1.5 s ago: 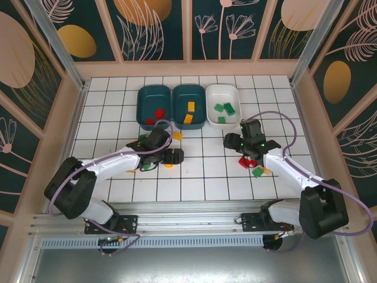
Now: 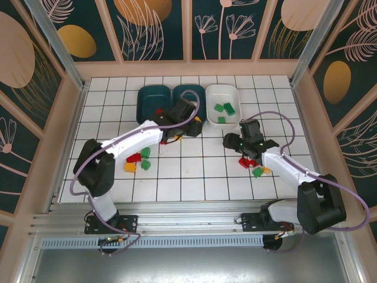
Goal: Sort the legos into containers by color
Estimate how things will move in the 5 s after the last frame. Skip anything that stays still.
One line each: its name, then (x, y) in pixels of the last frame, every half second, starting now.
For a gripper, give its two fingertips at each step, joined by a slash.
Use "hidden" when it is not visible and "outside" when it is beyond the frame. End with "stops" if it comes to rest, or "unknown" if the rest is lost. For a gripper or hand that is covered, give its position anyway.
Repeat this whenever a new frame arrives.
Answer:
yellow lego brick: (196, 121) hidden hidden hidden (197, 102) stops
red lego brick: (244, 163) (244, 163) (244, 163) (244, 163) (244, 163) (243, 162) (241, 162) (234, 160) hidden hidden (160, 119)
robot's left gripper: (190, 127)/(197, 128) (187, 108)/(193, 108) (182, 107)/(197, 108) (168, 102)/(189, 103) (148, 142)/(167, 140) (143, 142)/(161, 139) (145, 144)/(164, 141) (144, 144)/(162, 141) (127, 150)/(146, 142) (128, 158)/(146, 149) (141, 156)/(157, 150)
robot's right gripper: (227, 141)/(240, 144) (229, 140)/(241, 144) (228, 140)/(241, 144) (234, 139)/(248, 144) (238, 154)/(252, 162) (223, 158)/(236, 164) (232, 153)/(247, 158) (228, 153)/(234, 154) (176, 123)/(181, 123) (155, 111)/(164, 111) (181, 121)/(193, 121)

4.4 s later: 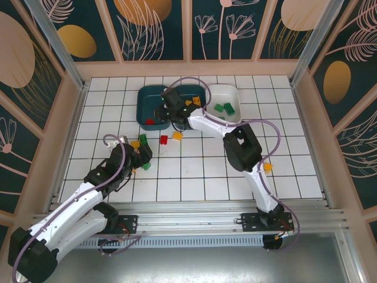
red lego brick: hidden hidden (256, 162) (256, 162) (254, 162) (251, 162) (239, 157) (238, 157) hidden hidden hidden
robot's left gripper: (128, 158)/(146, 149) (135, 158)/(152, 151) (163, 158)/(174, 154) (173, 154)/(184, 152) (172, 154)/(183, 152) (171, 154)/(183, 152) (170, 154)/(181, 152) (169, 155)/(181, 153) (169, 155)/(181, 153) (136, 146)/(148, 139) (132, 155)/(144, 147)
robot's right gripper: (158, 113)/(164, 113) (165, 114)/(177, 114) (252, 149)/(263, 157) (251, 149)/(262, 157) (249, 150)/(260, 157) (248, 153)/(260, 160) (232, 152)/(244, 157) (232, 149)/(247, 154) (233, 156)/(242, 158) (203, 135)/(212, 135) (152, 109)/(162, 107)

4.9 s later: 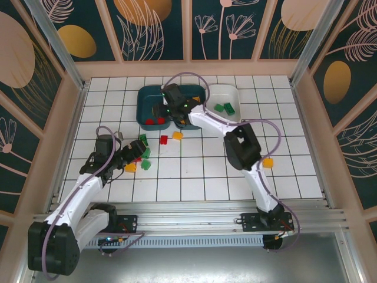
red lego brick: (164, 140) hidden hidden hidden hidden hidden hidden (146, 117) hidden hidden (146, 117)
yellow lego brick: (177, 136) (177, 136) (177, 136) (177, 136) (177, 136) (177, 136) (177, 136) hidden hidden hidden (180, 107)
robot's left gripper: (131, 155)/(143, 146) (139, 147)/(150, 141) (157, 138)/(170, 137) (160, 142)/(168, 143) (160, 141)/(165, 142) (157, 115)/(161, 114) (148, 106)/(159, 104) (136, 107)/(151, 103) (131, 121)/(147, 116) (128, 129)/(144, 123) (127, 158)/(141, 151)
robot's right gripper: (157, 111)/(165, 110) (155, 110)/(168, 108) (218, 128)/(232, 131) (239, 136)/(252, 141) (237, 136)/(248, 141) (211, 138)/(223, 140) (178, 138)/(191, 133) (173, 139)/(184, 132) (174, 139)/(180, 135) (171, 137)/(176, 135) (186, 108)/(195, 106)

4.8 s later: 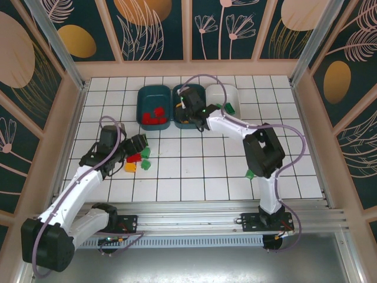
yellow lego brick: (180, 107) hidden (190, 114) stops
yellow lego brick: (130, 167) (130, 167) hidden hidden (165, 125) (178, 122) (194, 119) (197, 119) stops
green lego brick: (250, 174) (250, 174) (250, 174) (250, 174) (250, 174) (250, 174) (250, 174) (250, 174) hidden hidden (228, 112)
robot's left gripper: (127, 147)/(142, 141) (125, 163)/(139, 154) (125, 171)/(138, 162) (127, 169)/(135, 164) (145, 141)/(153, 137) (184, 106)/(192, 103) (184, 105)/(198, 100) (155, 132)/(171, 126) (147, 154)/(162, 147) stops
robot's right gripper: (181, 111)/(185, 109) (183, 110)/(195, 107) (187, 124)/(200, 122) (191, 127)/(203, 125) (218, 126)/(230, 128) (247, 148)/(260, 156) (247, 156)/(259, 167) (246, 167)/(257, 176) (244, 173)/(249, 176) (229, 124)/(234, 126) (222, 100)/(234, 104)

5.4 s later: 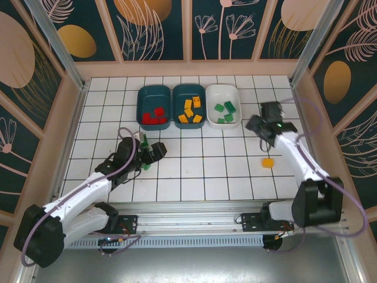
rounded yellow lego brick: (267, 163) (267, 163) (265, 162) (244, 145) (210, 117) (195, 114) (180, 111) stops
robot's left gripper: (148, 155)/(164, 148) (153, 151)/(167, 145) (151, 152)/(166, 147) (143, 153)/(158, 145) (132, 164)/(146, 152) (137, 169)/(151, 161) (139, 167)/(151, 164) (154, 162)/(162, 161) (211, 122)/(218, 122) (216, 112)/(232, 115) (152, 125)/(171, 123)
robot's right gripper: (252, 124)/(267, 133) (263, 155)/(275, 166) (262, 156)/(271, 165) (255, 149)/(259, 153) (198, 98)/(203, 100) (195, 102)/(205, 105) (212, 125)/(223, 128) (222, 122)/(232, 126) (244, 129)/(253, 135) (247, 131)/(257, 138) (241, 129)/(251, 135)

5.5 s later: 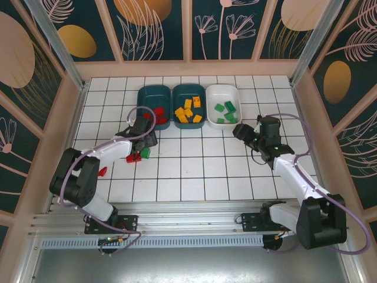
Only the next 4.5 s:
dark green lego brick: hidden hidden hidden hidden (176, 129) (201, 118) (220, 110) stops
green lego brick: (219, 108) (219, 108) (219, 108) (219, 108) (219, 108) (219, 108) hidden (217, 98) stops
robot's left gripper: (134, 142)/(151, 138) (141, 136)/(152, 134) (143, 137)/(152, 135) (147, 137)/(153, 136) (156, 138)/(162, 138) (205, 111)/(210, 111) (210, 101)/(224, 102) (155, 134)/(175, 134) (138, 150)/(156, 148) (143, 151)/(152, 151)
robot's right gripper: (236, 130)/(246, 136) (234, 131)/(244, 137) (234, 131)/(243, 137) (233, 132)/(243, 138) (233, 132)/(243, 137) (237, 131)/(246, 137) (241, 130)/(250, 136) (219, 136)/(230, 139) (210, 140)/(221, 143) (211, 140)/(222, 143)

